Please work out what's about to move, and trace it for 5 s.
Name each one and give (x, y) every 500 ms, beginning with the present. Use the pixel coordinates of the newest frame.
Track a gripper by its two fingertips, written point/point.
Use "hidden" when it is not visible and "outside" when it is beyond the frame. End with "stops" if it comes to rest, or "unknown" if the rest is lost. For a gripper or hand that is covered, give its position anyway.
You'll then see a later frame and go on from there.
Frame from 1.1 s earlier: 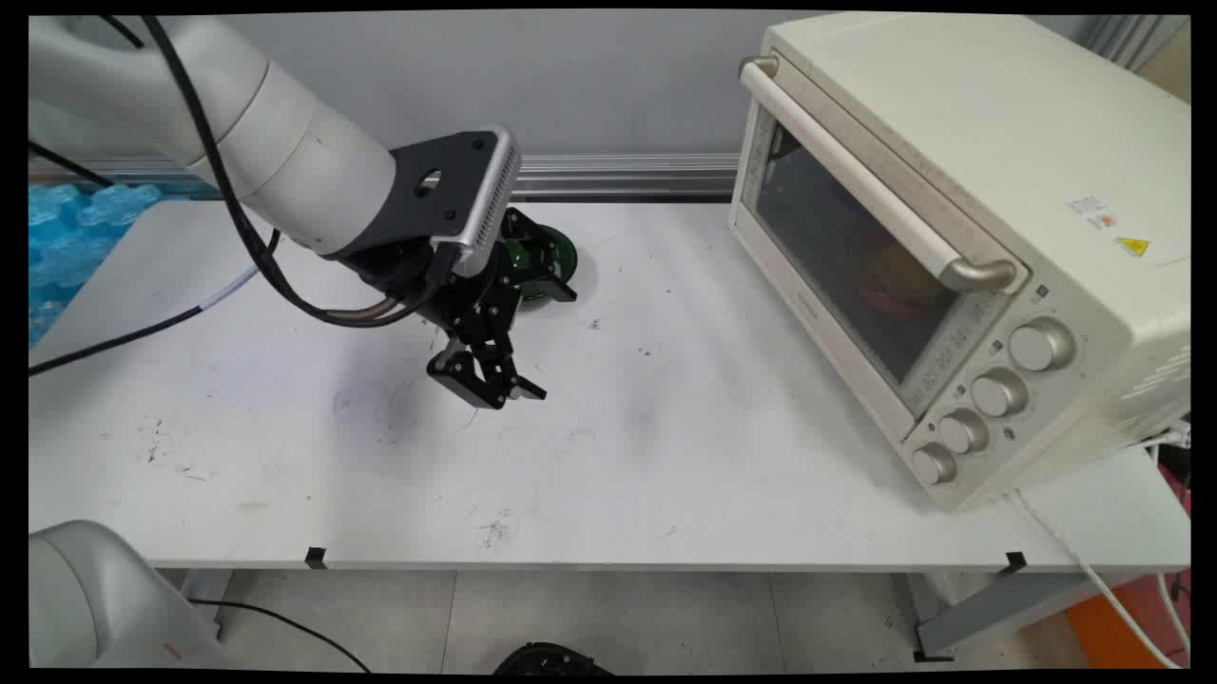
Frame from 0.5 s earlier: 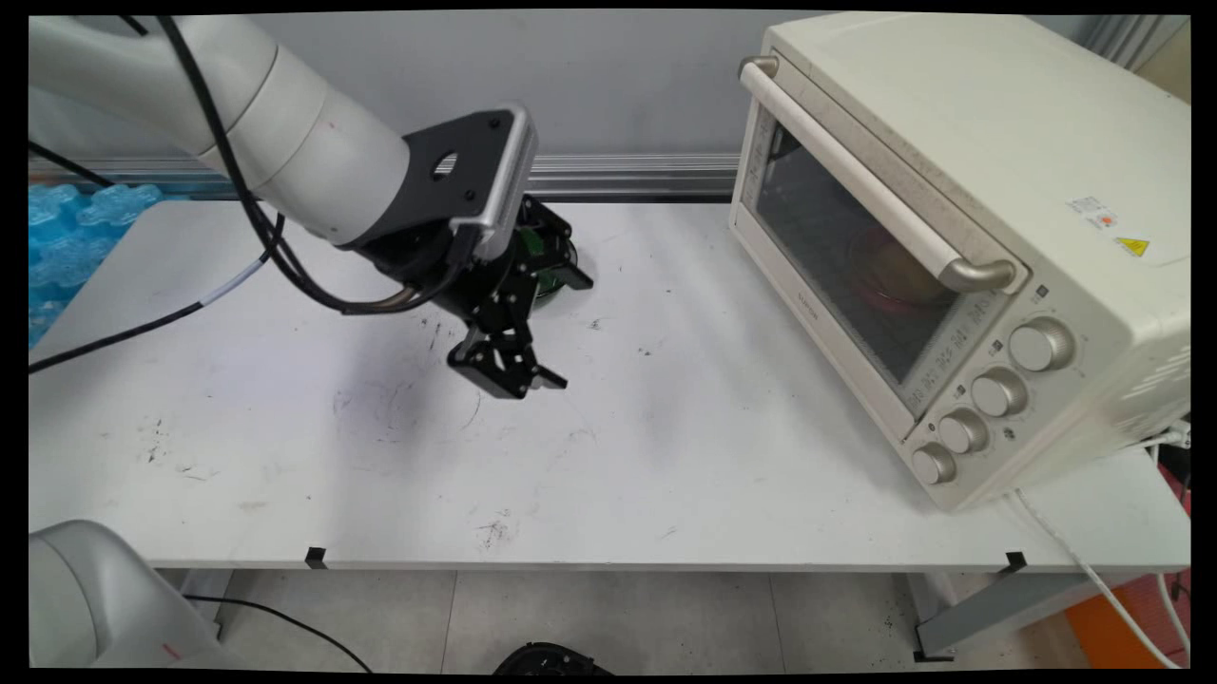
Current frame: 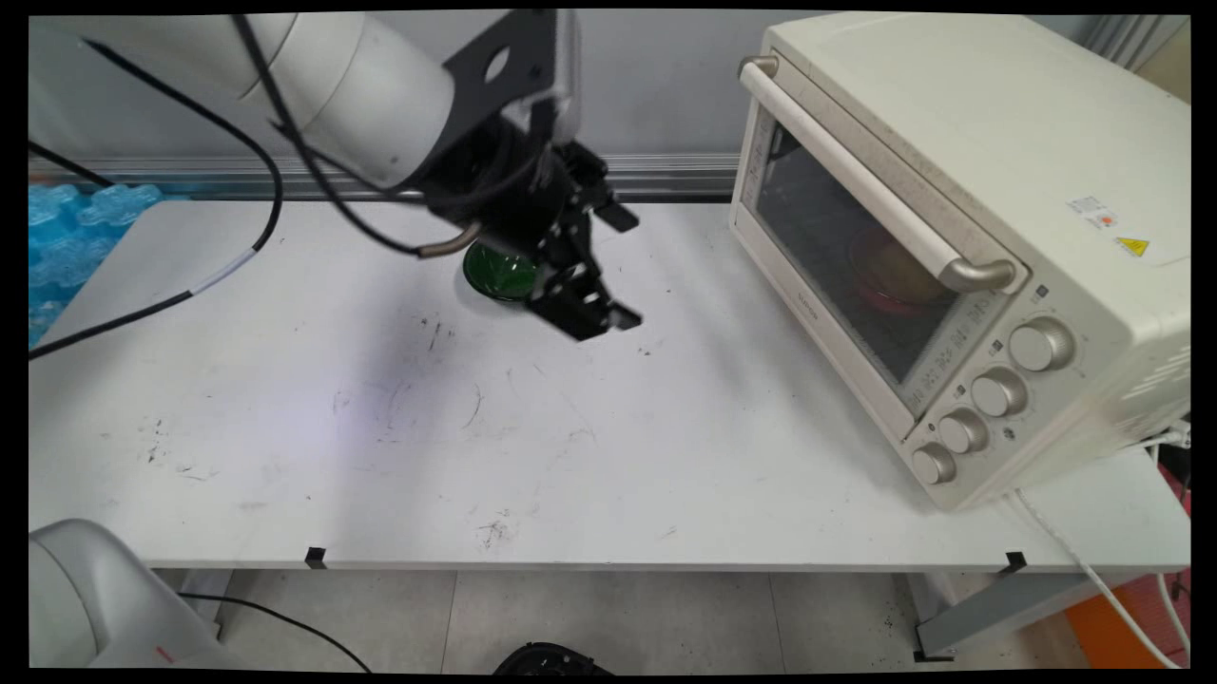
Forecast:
cream oven door with glass window: (852, 239) (852, 239) (852, 239) (852, 239) (852, 239) (852, 239) (852, 239) (852, 239) (852, 239) (839, 248) (822, 259)
black robot gripper: (641, 321)/(637, 222) (729, 241)/(692, 157) (823, 152)/(770, 89) (885, 96)/(823, 39) (905, 82)/(839, 30) (888, 95)/(830, 44) (861, 110)/(821, 71) (850, 134)/(823, 105) (850, 150)/(829, 127) (816, 166)/(797, 143) (781, 187)/(763, 164)

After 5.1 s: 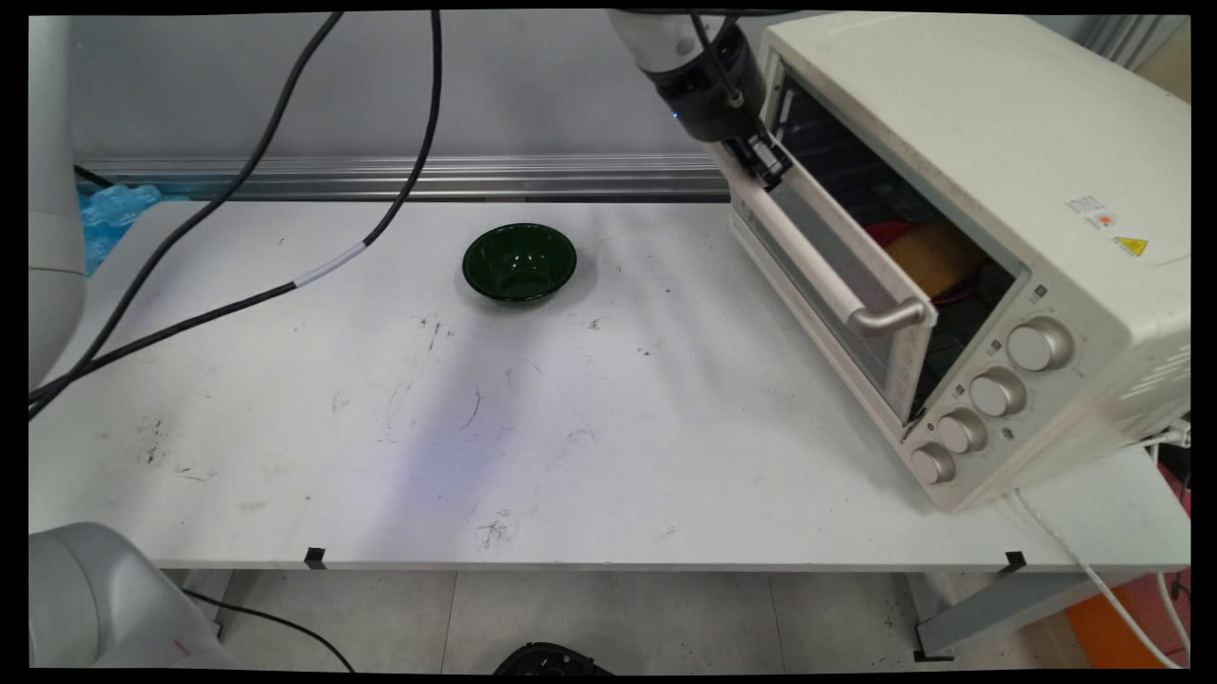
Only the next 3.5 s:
cream oven door with glass window: (820, 260) (802, 271) (787, 280) (778, 289) (767, 298) (755, 308) (743, 317) (734, 325)
black robot gripper: (776, 190)/(759, 167) (744, 215)/(728, 192) (725, 237)/(710, 214) (710, 258)/(697, 235) (694, 277)/(681, 255) (677, 296)/(665, 274) (658, 315)/(646, 293) (639, 327)/(629, 304)

